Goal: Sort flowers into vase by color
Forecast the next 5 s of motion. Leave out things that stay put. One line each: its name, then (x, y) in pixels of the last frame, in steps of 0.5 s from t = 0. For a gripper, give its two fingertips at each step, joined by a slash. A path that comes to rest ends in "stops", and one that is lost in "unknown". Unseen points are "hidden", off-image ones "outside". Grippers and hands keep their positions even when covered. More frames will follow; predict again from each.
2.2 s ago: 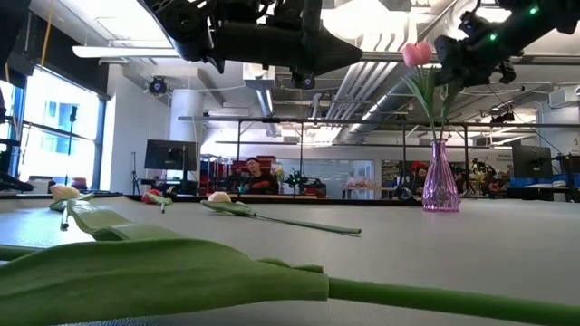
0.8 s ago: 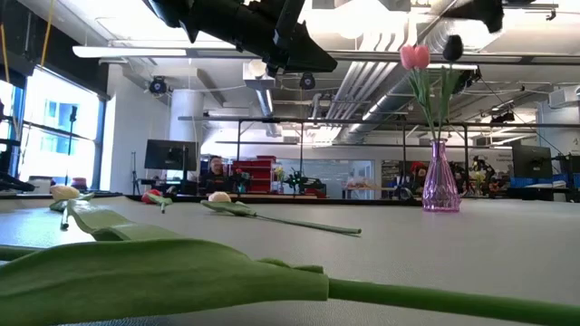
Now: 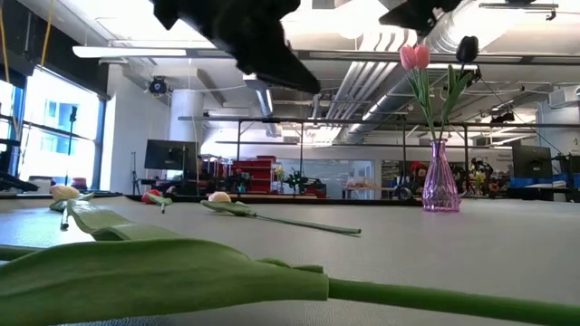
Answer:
black tulip: (172, 275) (172, 275) (172, 275) (172, 275) (173, 278) (174, 286) (258, 138) (329, 113) (372, 102) (384, 99) (389, 100)
robot's left gripper: (317, 91)/(316, 89) (308, 71)/(307, 66) (208, 1)/outside (53, 94)/outside (29, 253)/outside (7, 315)/outside (172, 138)/(172, 138) (295, 99)/(295, 99) (319, 98)/(319, 98) (330, 96)/(330, 96) (341, 87)/(341, 88)
robot's right gripper: (386, 11)/(378, 34) (382, 25)/(367, 56) outside/(398, 27) outside/(427, 8) outside/(422, 17) outside/(420, 19) outside/(423, 15) (401, 56)/(389, 95) (370, 107)/(365, 136) (366, 117)/(362, 141) (374, 132)/(374, 135)

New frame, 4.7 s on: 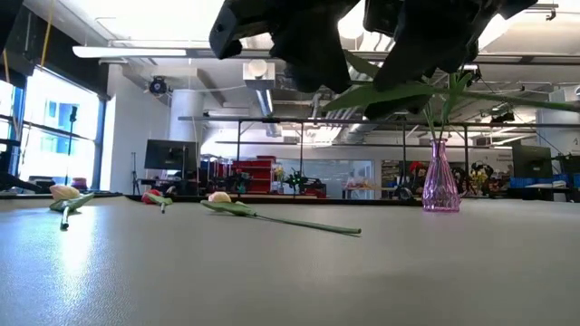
black tulip: (391, 93) (388, 104) (407, 70) (423, 43) (430, 39) (429, 59) (438, 68) (459, 69) (454, 98) (463, 123) (476, 145)
robot's left gripper: (341, 88)/(341, 88) (344, 85)/(342, 86) outside (337, 64)/(338, 62) (336, 93)/(337, 93) (339, 88)/(340, 87) (338, 89)/(339, 88) (339, 88)/(340, 88) (342, 80)/(344, 79) (345, 73)/(346, 72) (346, 69)/(347, 68)
robot's right gripper: (371, 119)/(366, 141) (367, 135)/(367, 137) (349, 100)/(349, 100) (394, 16)/(394, 16) (422, 31)/(422, 31) (423, 36)/(423, 36) (424, 55)/(426, 55) (429, 48)/(442, 50) (422, 56)/(433, 57) (419, 16)/(422, 23) (459, 107)/(465, 111)

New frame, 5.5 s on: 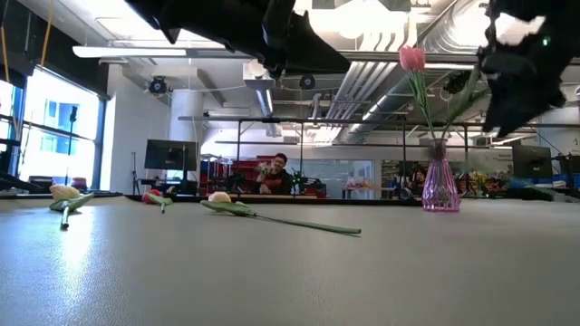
black tulip: (463, 109) (428, 112) (419, 113) stops
black tulip: (489, 168) (471, 203) (468, 210) (463, 209) (442, 138) (432, 49) (443, 29) (459, 25) (442, 54) (431, 77) (434, 102)
robot's left gripper: (347, 68)/(348, 67) (347, 68)/(348, 67) (347, 68)/(348, 67) (347, 68)/(348, 66) (346, 69)/(347, 68) (346, 69)/(347, 68) (346, 70)/(347, 69) (344, 75)/(345, 75) (339, 81)/(340, 80) stops
robot's right gripper: (486, 143)/(501, 147) (492, 192)/(503, 201) (477, 219)/(487, 221) (470, 233)/(472, 233) (430, 156)/(430, 156) (416, 45)/(416, 45) (443, 10)/(443, 10) (456, 21)/(456, 21) (438, 48)/(438, 48) (425, 64)/(425, 64) (430, 87)/(440, 88)

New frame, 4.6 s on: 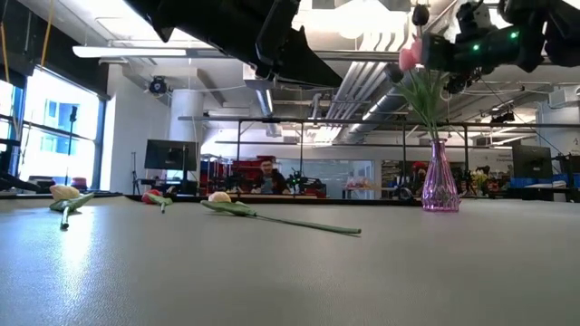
black tulip: (429, 81) (436, 107) stops
cream tulip: (252, 213) (252, 213) (252, 213) (252, 213) (252, 213) (252, 213) (252, 213) (251, 214) (314, 141) (349, 110) (363, 107)
robot's left gripper: (338, 83)/(339, 83) (337, 84)/(338, 83) (301, 133)/(302, 133) (247, 177)/(247, 178) (249, 187)/(250, 187) (244, 196)/(242, 198) (249, 196)/(235, 204) (237, 213)/(231, 217) (283, 160)/(283, 160) (357, 77)/(357, 77) (366, 100)/(366, 100)
robot's right gripper: (423, 67)/(425, 67) (432, 89)/(443, 90) (448, 76)/(454, 89) (443, 100)/(444, 120) (436, 93)/(435, 115) (443, 106)/(439, 126) (442, 111)/(439, 131) (439, 117)/(438, 136) (426, 104)/(423, 127) (405, 95)/(401, 121) (380, 128)/(381, 149)

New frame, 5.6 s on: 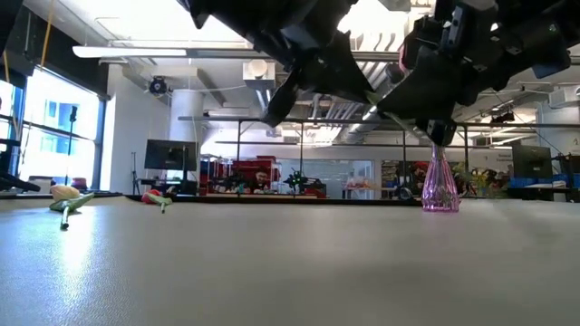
cream tulip: (381, 103) (414, 85) hidden hidden hidden hidden hidden hidden hidden hidden hidden
robot's left gripper: (372, 94)/(372, 96) (370, 92)/(371, 95) (374, 81)/(378, 79) (365, 28)/(372, 23) (365, 22)/(373, 16) (359, 16)/(367, 8) (291, 67)/(298, 61) (180, 132)/(186, 133) (157, 132)/(163, 134) (131, 149)/(137, 150) (100, 177)/(109, 177)
robot's right gripper: (375, 132)/(375, 134) (391, 100)/(391, 100) outside outside outside outside outside outside outside/(467, 8) (446, 58)/(447, 65) (456, 93)/(457, 99)

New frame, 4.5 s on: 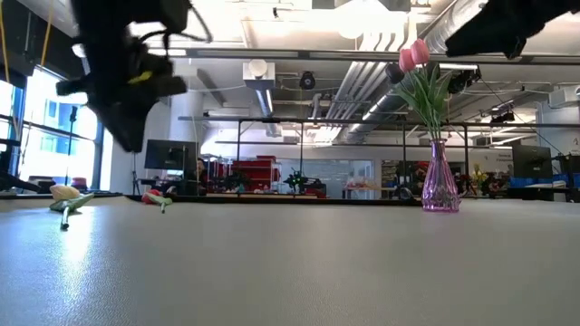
cream tulip: (68, 203) (69, 203) (69, 204) (80, 204) (98, 206) (135, 142) (173, 78) (210, 14) (226, 7) (235, 3) hidden
robot's left gripper: (131, 149)/(137, 150) (100, 177)/(109, 177) (75, 195)/(103, 198) (56, 209)/(84, 213) (89, 211)/(90, 212) (148, 145)/(148, 145) outside outside outside outside outside
robot's right gripper: (446, 58)/(447, 65) (456, 93)/(457, 99) (459, 100)/(460, 107) (460, 101)/(460, 106) (462, 60)/(460, 66) outside outside outside outside outside outside

